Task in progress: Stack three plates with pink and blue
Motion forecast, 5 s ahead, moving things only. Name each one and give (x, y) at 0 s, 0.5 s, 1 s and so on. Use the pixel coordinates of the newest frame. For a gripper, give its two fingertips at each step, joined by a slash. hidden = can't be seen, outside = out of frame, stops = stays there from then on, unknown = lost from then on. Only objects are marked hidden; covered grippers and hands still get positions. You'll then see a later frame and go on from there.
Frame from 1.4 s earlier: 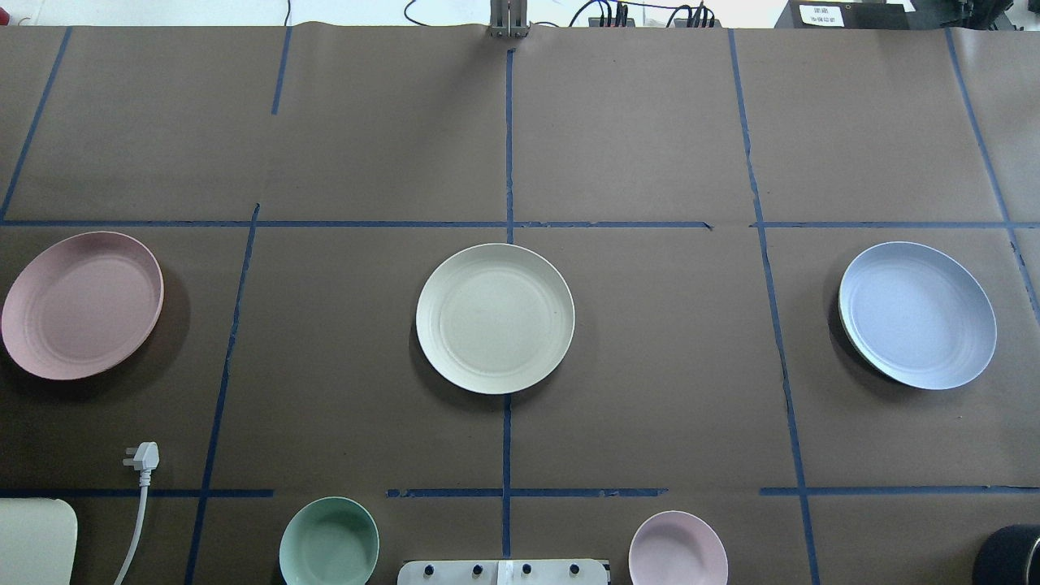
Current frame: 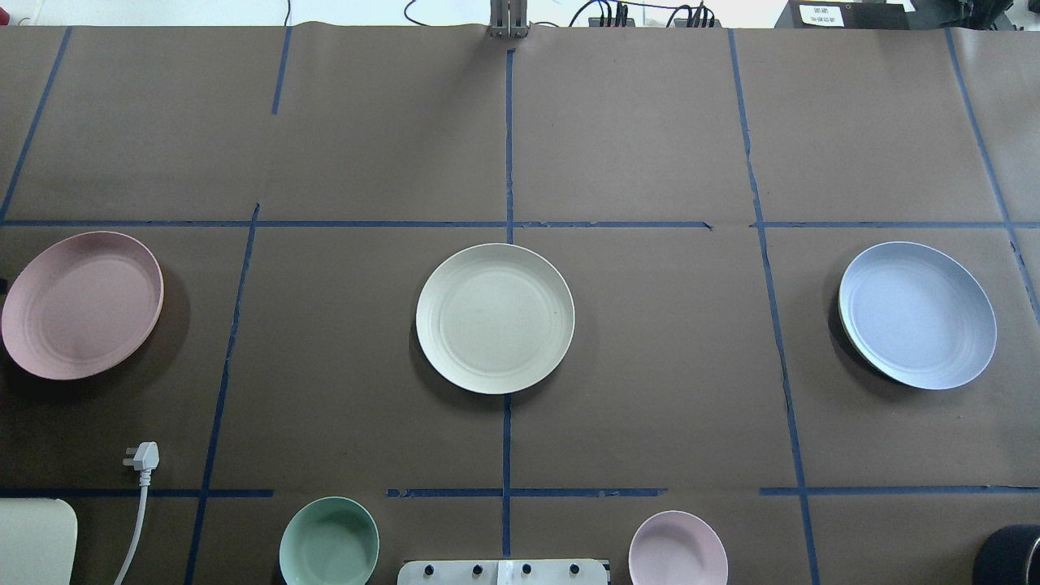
pink plate: (83, 305) (83, 305) (83, 305) (86, 307) (81, 298) (89, 267) (203, 256) (318, 244) (423, 239) (467, 279) (492, 307)
robot's left gripper: outside/(12, 289) outside/(38, 306) outside/(47, 314) (27, 319)/(38, 318) (18, 318)/(23, 317) outside (83, 229)/(85, 228) (229, 249)/(232, 247) (364, 280)/(367, 278) (414, 321)/(417, 320) (419, 341)/(437, 330)
robot's right gripper: outside outside outside outside outside outside outside (1000, 246)/outside (960, 245)/(1015, 247) (934, 251)/(986, 256) (937, 257)/(990, 264)

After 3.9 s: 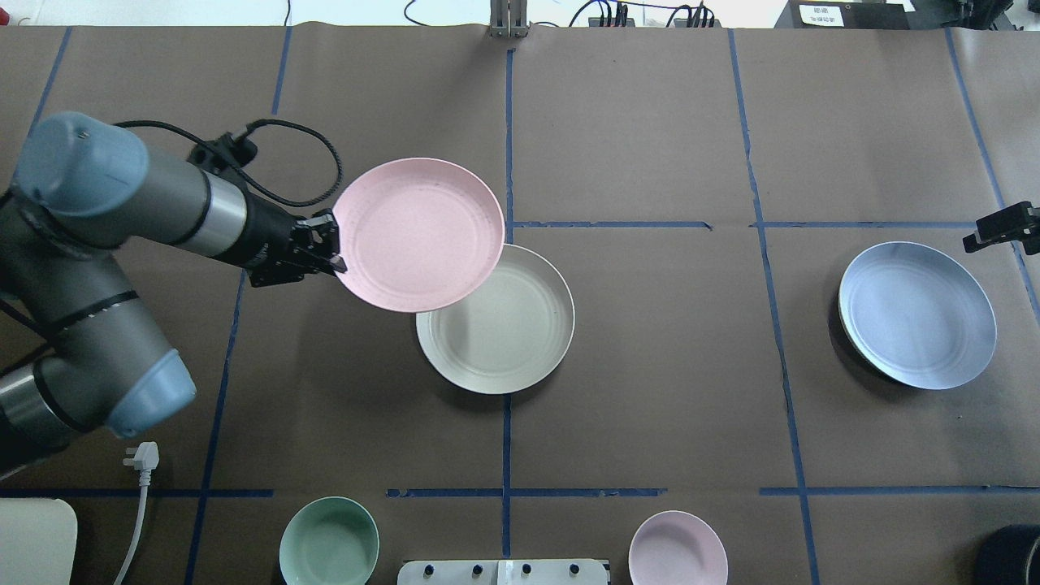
pink plate: (418, 234) (461, 274) (492, 305) (494, 317) stops
blue plate: (918, 315) (918, 315) (918, 315) (918, 315) (918, 315) (918, 315) (917, 313) (915, 311) (856, 268) (772, 206) (688, 165)
robot's left gripper: (349, 272)/(352, 270) (412, 317)/(414, 315) (421, 339)/(433, 332) (390, 331)/(442, 297) (348, 294)/(400, 261) (338, 286)/(390, 252) (330, 285)/(383, 251) (325, 291)/(378, 257) (317, 292)/(370, 260) (273, 285)/(333, 266) (178, 259)/(244, 255)
robot's right gripper: (965, 246)/(1020, 248) (934, 250)/(987, 255) (936, 257)/(989, 263) (943, 264)/(996, 271) (958, 294)/(1011, 298) (957, 316)/(1010, 319) (968, 325)/(986, 326) (981, 319)/(986, 319) (973, 266)/(976, 267) (894, 190)/(896, 191) (748, 173)/(750, 175)

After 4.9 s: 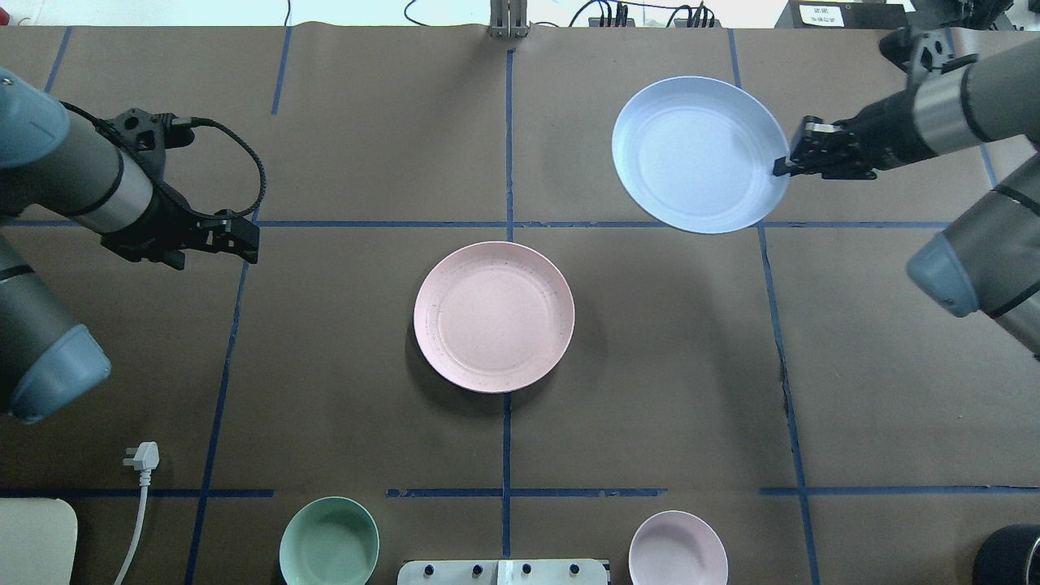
blue plate: (702, 154) (616, 217) (530, 280) (500, 304) (495, 312) stops
robot's left gripper: (196, 264)/(261, 258) (116, 241)/(182, 242) (41, 226)/(107, 229) outside/(47, 217) outside/(25, 216) outside/(15, 214) outside outside outside stops
robot's right gripper: (775, 171)/(778, 172) (639, 224)/(642, 224) (590, 289)/(593, 289) (578, 304)/(581, 305) (571, 303)/(576, 304) (557, 288)/(607, 297) (689, 247)/(753, 242) (867, 224)/(927, 209) (1020, 233)/outside outside outside

